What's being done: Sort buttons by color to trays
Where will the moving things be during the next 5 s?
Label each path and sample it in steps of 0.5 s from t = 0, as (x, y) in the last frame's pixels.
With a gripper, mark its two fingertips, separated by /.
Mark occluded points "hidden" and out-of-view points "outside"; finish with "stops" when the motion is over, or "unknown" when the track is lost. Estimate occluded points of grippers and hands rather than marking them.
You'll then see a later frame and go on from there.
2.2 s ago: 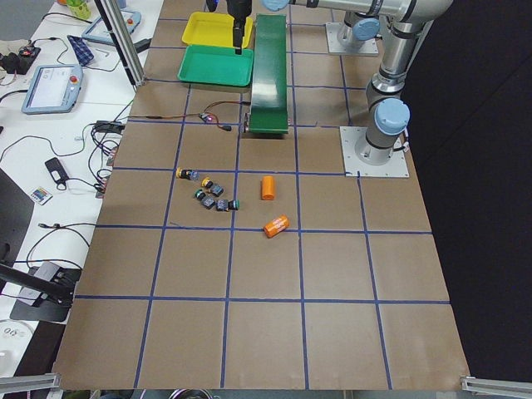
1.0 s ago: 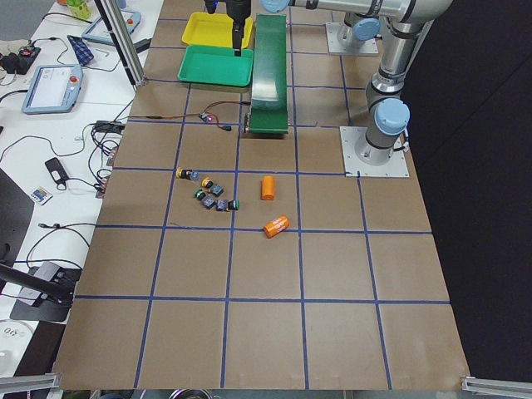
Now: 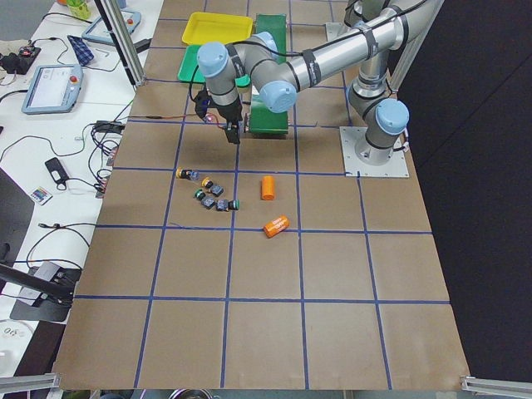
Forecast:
green push button: (228, 204) (228, 204) (228, 204) (228, 204) (228, 204) (228, 196) (230, 169) (231, 142) (244, 125) (260, 109) (263, 108)
robot's left gripper: (238, 142)/(240, 121) (236, 176)/(238, 154) (231, 196)/(234, 174) (231, 203)/(234, 181) (229, 212)/(233, 190) (231, 214)/(234, 195) (231, 208)/(232, 200) (233, 157)/(233, 150) (252, 112)/(252, 107) (264, 113)/(264, 107) (270, 116)/(270, 108)

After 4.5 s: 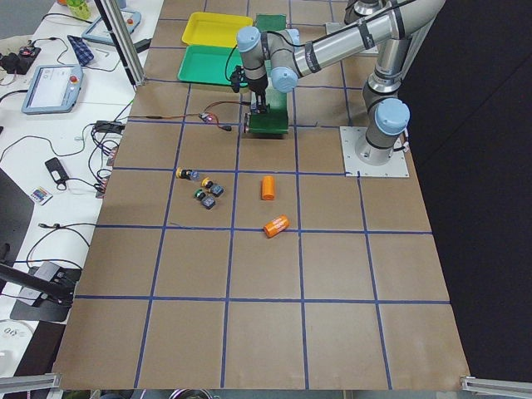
green push button: (261, 108) (263, 108) (264, 108) hidden hidden (265, 99) (265, 96) (265, 93) (265, 91) (265, 88) (265, 86)
robot's left gripper: (265, 113)/(265, 107) (269, 117)/(269, 108) (259, 134)/(258, 116) (261, 175)/(262, 153) (268, 191)/(268, 169) (269, 195)/(269, 173) stops

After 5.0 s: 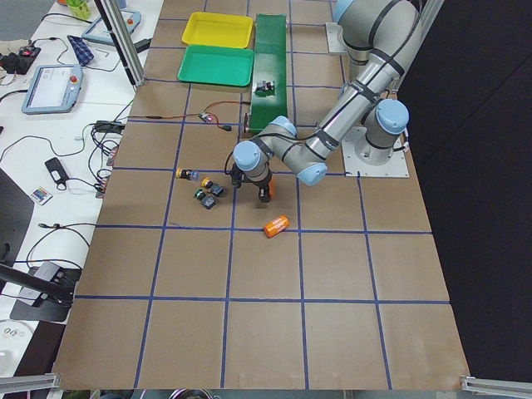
green push button: (265, 86) hidden hidden hidden hidden hidden hidden (266, 68) (266, 65) (266, 62) (266, 60)
plain orange cylinder: (268, 188) (265, 159) (264, 130) (265, 119) (267, 107) (268, 103) (270, 100) (271, 97) (271, 94) (271, 91) (271, 88)
robot's left gripper: (269, 197)/(269, 175) (269, 186)/(269, 166) (266, 136)/(264, 119) (270, 113)/(266, 97) (267, 115)/(263, 98) (267, 153)/(264, 131) (275, 191)/(280, 169) (275, 214)/(289, 195) (275, 233)/(291, 215) stops

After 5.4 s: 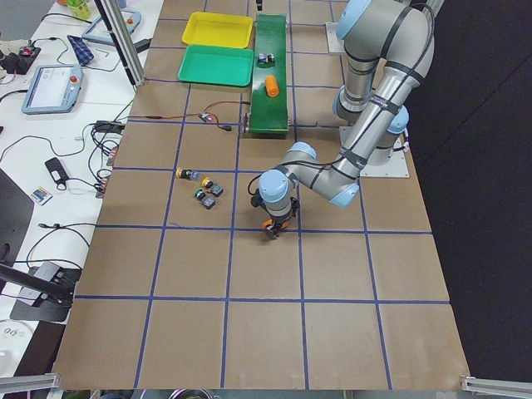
green push button: (266, 58) (266, 56) (266, 54) (266, 51) (266, 49) (266, 46) hidden hidden hidden hidden (217, 43)
plain orange cylinder: (271, 86) (271, 83) (271, 80) (271, 77) (271, 75) (271, 72) (271, 69) (271, 67) (271, 64) (271, 61) hidden
orange cylinder with white print: (276, 226) (276, 226) (276, 226) (274, 222) (270, 204) (265, 180) (263, 153) (262, 126) (263, 106) (266, 106) (267, 102)
robot's left gripper: (277, 234)/(293, 216) (276, 234)/(290, 215) (279, 232)/(285, 210) (274, 230)/(278, 208) (271, 223)/(274, 211) (266, 191)/(267, 180) (264, 147)/(261, 138) (266, 118)/(259, 111) (270, 106)/(262, 101) (272, 106)/(262, 100) (268, 111)/(254, 98)
robot's right gripper: (260, 11)/(261, 0) (269, 23)/(269, 11) (266, 20)/(266, 9) (264, 25)/(264, 14) (264, 26)/(264, 15) (267, 29)/(267, 18) (269, 32)/(268, 21) (271, 42)/(271, 31) (269, 48)/(268, 38) (260, 41)/(259, 36) (229, 39)/(230, 35)

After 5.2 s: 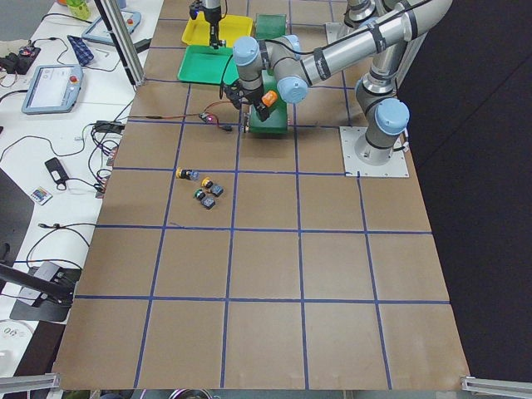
green push button: (217, 43) (215, 57) (214, 62) stops
plain orange cylinder: hidden (272, 55) (272, 54) (272, 52) (272, 50) (272, 47) (272, 45) (272, 43) (272, 41) stops
orange cylinder with white print: (268, 100) (267, 98) (267, 95) (267, 92) (268, 89) (269, 87) (269, 84) (269, 82) hidden hidden hidden
yellow push button: (187, 174) (187, 174) (187, 174) (187, 174) (187, 174) (188, 173) (216, 151) (244, 128) (262, 114) (271, 108) hidden
robot's left gripper: (264, 121)/(253, 105) (255, 146)/(252, 126) (230, 159)/(234, 139) (204, 174)/(212, 154) (194, 180)/(202, 162) (189, 182)/(197, 166) (201, 166)/(204, 159) (242, 130)/(244, 124) (276, 115)/(276, 108) (276, 112)/(276, 105) (267, 116)/(267, 100)
robot's right gripper: (218, 50)/(218, 46) (215, 60)/(217, 51) (221, 25)/(224, 14) outside outside outside stops

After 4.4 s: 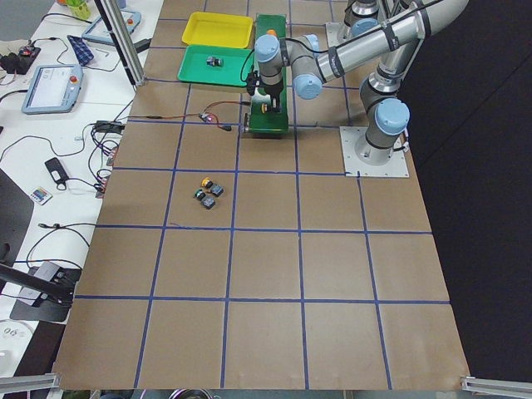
plain orange cylinder: (272, 39) (272, 37) (272, 35) (272, 33) (272, 31) (272, 29) (272, 26) (273, 24) (273, 22) stops
orange cylinder with white print: hidden hidden hidden hidden (269, 67) (269, 65) (269, 62) (269, 60) (269, 57) (269, 55) hidden
yellow push button: (271, 108) hidden hidden hidden (269, 99) (269, 97) (269, 94) (269, 91) (269, 89) (269, 86) hidden
yellow push button: (213, 186) (213, 186) (213, 186) (213, 186) (213, 186) (213, 186) (213, 186) (215, 182) (220, 171) (226, 160) (250, 126)
robot's left gripper: (278, 111)/(278, 105) (268, 115)/(269, 101) (250, 135)/(253, 117) (221, 168)/(230, 150) (219, 189)/(230, 170) (218, 196)/(229, 178) (218, 195)/(229, 177) (219, 195)/(228, 177) (221, 188)/(225, 180) (233, 170)/(236, 162) (260, 124)/(261, 116)
robot's right gripper: outside outside outside outside outside outside (244, 3)/outside (241, 22)/(241, 11) (239, 28)/(240, 16) (240, 28)/(241, 16) (253, 25)/(253, 14)

